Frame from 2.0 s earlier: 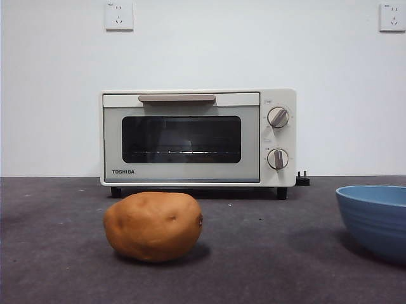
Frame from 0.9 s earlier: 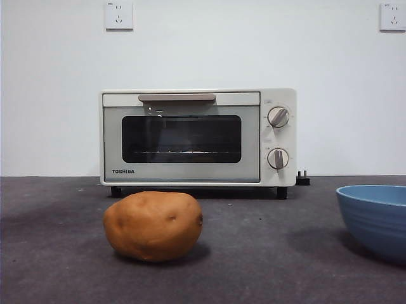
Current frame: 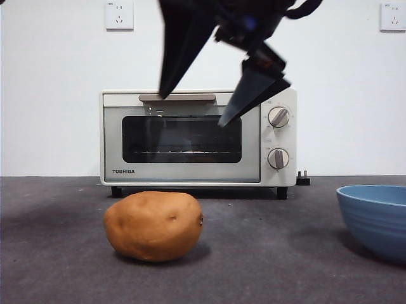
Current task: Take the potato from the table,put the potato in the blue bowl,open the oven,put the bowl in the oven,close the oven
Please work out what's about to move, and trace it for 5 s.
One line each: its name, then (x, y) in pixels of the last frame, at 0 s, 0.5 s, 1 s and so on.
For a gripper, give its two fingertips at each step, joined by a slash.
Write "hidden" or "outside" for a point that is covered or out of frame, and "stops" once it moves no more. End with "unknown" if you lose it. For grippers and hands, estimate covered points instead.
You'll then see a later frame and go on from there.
orange-brown potato: (153, 227) (153, 227) (155, 223) (202, 141) (287, 53) (403, 93) (397, 179) (398, 205) (398, 210) stops
left gripper: (2, 2)/(2, 2) outside outside (4, 5)/(4, 5) (6, 12)/(6, 12) (7, 13)/(7, 13) (13, 15)/(13, 15) (17, 19)/(17, 19) (62, 23)/(62, 23) (134, 63)/(136, 62) (161, 89)/(164, 88)
right gripper: (162, 98)/(221, 125) (126, 223)/(186, 202) (125, 242)/(182, 217) (181, 154)/(223, 135) (265, 62)/(307, 52) (402, 101)/(405, 89) (373, 185)/(405, 175) (361, 196)/(405, 186) (355, 92)/(405, 87) outside outside

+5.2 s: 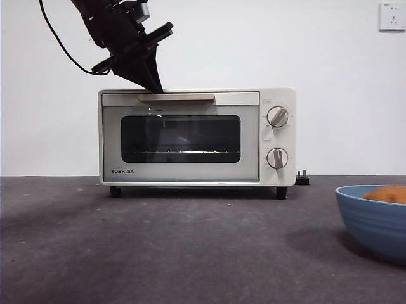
orange-brown potato: (398, 210) (398, 210) (398, 210) (398, 210) (398, 210) (398, 210) (398, 210) (398, 210) (397, 210) (392, 202) (334, 119)
blue bowl: (396, 223) (396, 223) (396, 223) (396, 223) (396, 223) (396, 223) (396, 223) (396, 223) (396, 223) (389, 214) (329, 128)
oven door with glass window: (181, 137) (180, 137) (178, 140) (173, 156) (170, 174) (169, 187) stops
left gripper: (160, 94)/(162, 93) (157, 99)/(159, 98) (157, 107)/(160, 106) (164, 149)/(168, 148) (147, 180)/(152, 179) (145, 136)/(150, 135) (166, 22)/(170, 21) outside outside outside outside
right gripper: outside outside outside outside outside outside outside outside (405, 225)/(405, 228) (405, 216)/(405, 220) (360, 135)/(361, 140)

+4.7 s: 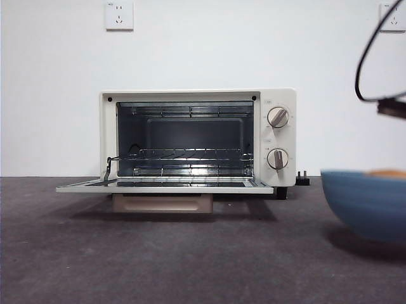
orange-brown potato: (388, 194) (287, 56) (214, 108) (218, 120) (219, 123) (213, 128) (209, 130) (207, 131) (206, 132) (215, 130) (218, 130)
blue bowl: (383, 205) (282, 64) (210, 115) (215, 128) (216, 130) (214, 135) (213, 138) (213, 137) (212, 136) (219, 139) (219, 139)
right gripper: (405, 208)/(405, 212) (319, 74)/(321, 80) (240, 123)/(242, 126) (241, 134)/(244, 137) (240, 137)/(242, 140) (233, 134)/(242, 141) (230, 133)/(243, 140) (235, 130)/(247, 136) (229, 112)/(241, 119) (228, 84)/(242, 92) (249, 56)/(267, 63)

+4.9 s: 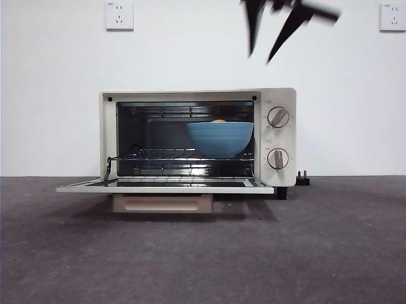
blue bowl: (219, 139) (219, 139) (219, 139) (219, 139) (220, 139) (220, 138) (220, 136) (221, 130) (220, 131) stops
oven door with glass window: (169, 187) (169, 187) (169, 187) (169, 187) (169, 187) (169, 186) (170, 179) (174, 155) (179, 137) stops
left gripper: outside outside (51, 63)/(54, 61) (43, 145)/(46, 143) (48, 212)/(51, 210) (58, 209)/(61, 206) (71, 197)/(73, 194) (89, 155)/(91, 153) (101, 110)/(103, 109) (102, 101)/(103, 99) (36, 28)/(38, 26)

